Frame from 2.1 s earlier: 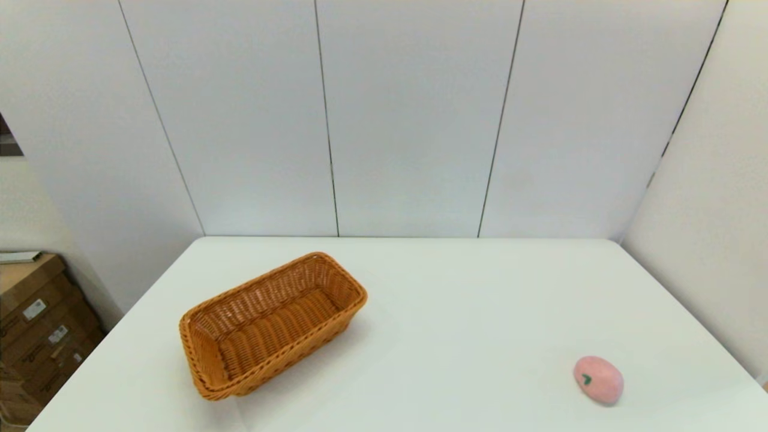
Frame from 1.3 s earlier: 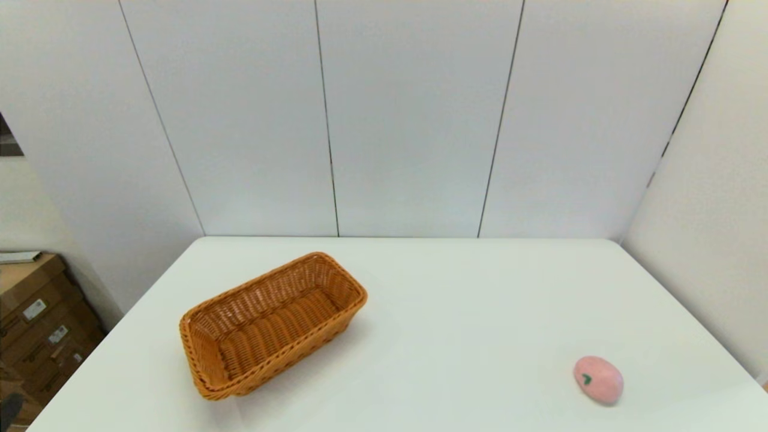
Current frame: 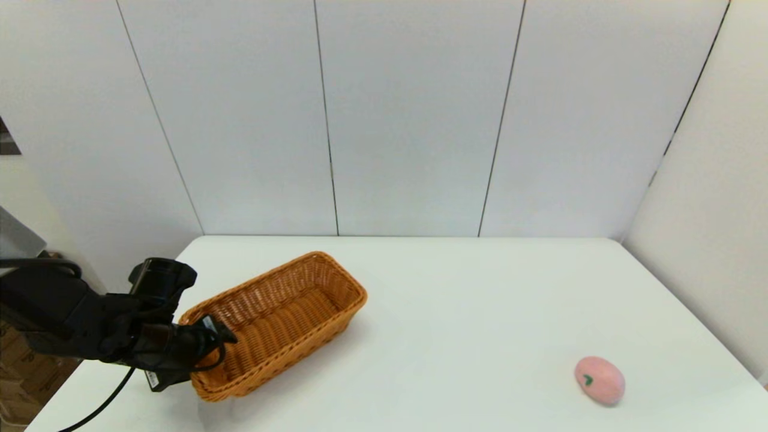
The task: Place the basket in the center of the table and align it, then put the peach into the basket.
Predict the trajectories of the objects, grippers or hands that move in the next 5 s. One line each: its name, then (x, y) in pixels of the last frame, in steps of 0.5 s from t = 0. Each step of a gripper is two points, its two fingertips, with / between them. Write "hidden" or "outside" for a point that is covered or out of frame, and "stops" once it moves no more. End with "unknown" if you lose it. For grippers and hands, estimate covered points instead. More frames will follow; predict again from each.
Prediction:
brown wicker basket: (272, 325) (286, 336) (299, 337) (373, 306) (413, 307) (415, 316) (415, 321) (414, 324) (415, 322) (419, 327) (421, 330)
left gripper: (238, 341)/(196, 377) (232, 344)/(210, 360) (242, 325)/(227, 336) (309, 290)/(294, 297) (348, 298)/(336, 305) (353, 305)/(340, 311) (353, 309)/(341, 315) (352, 310)/(341, 316) (353, 309)/(340, 317) (359, 305)/(336, 324) (352, 288)/(324, 316)

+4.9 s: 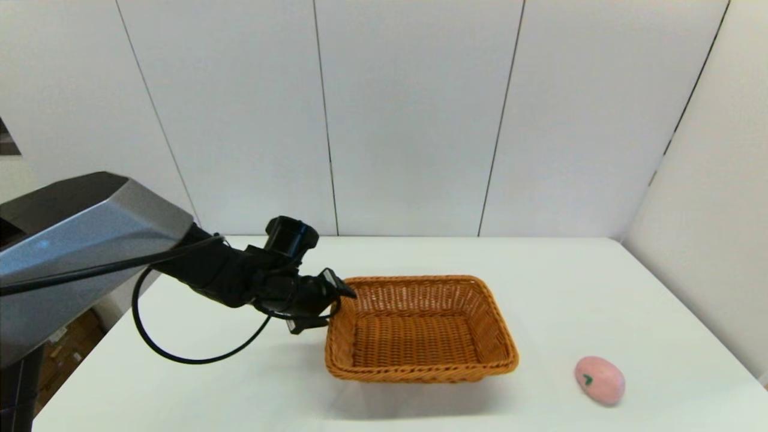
left gripper: (358, 296)/(330, 324) (311, 230)/(276, 264) (175, 150)/(139, 204) outside outside outside outside outside outside outside outside
right gripper: outside outside outside outside outside outside outside (631, 409)/(697, 385) (594, 391)/(651, 362) (576, 380)/(626, 358) (588, 377)/(616, 364)

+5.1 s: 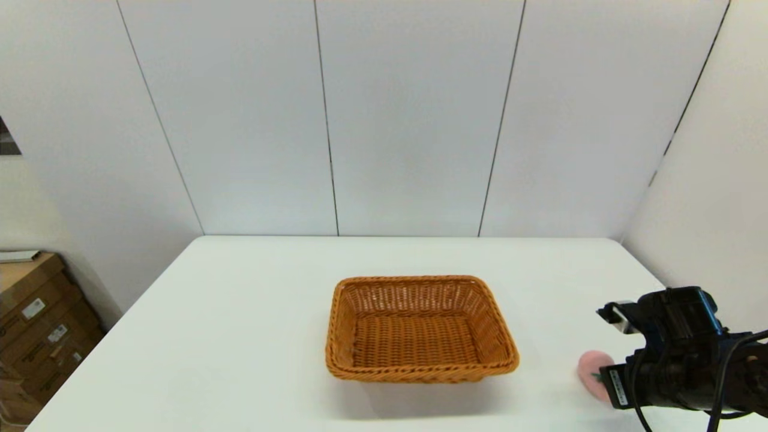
pink peach: (599, 376) (582, 313) (498, 274) (429, 298) (410, 321) (415, 337) (420, 350) stops
right gripper: (592, 376)/(613, 366) (575, 313)/(600, 310) (491, 277)/(518, 272) (422, 303)/(447, 294) (444, 297)/(479, 283) (527, 256)/(584, 237) (599, 220)/(674, 197) outside outside outside outside

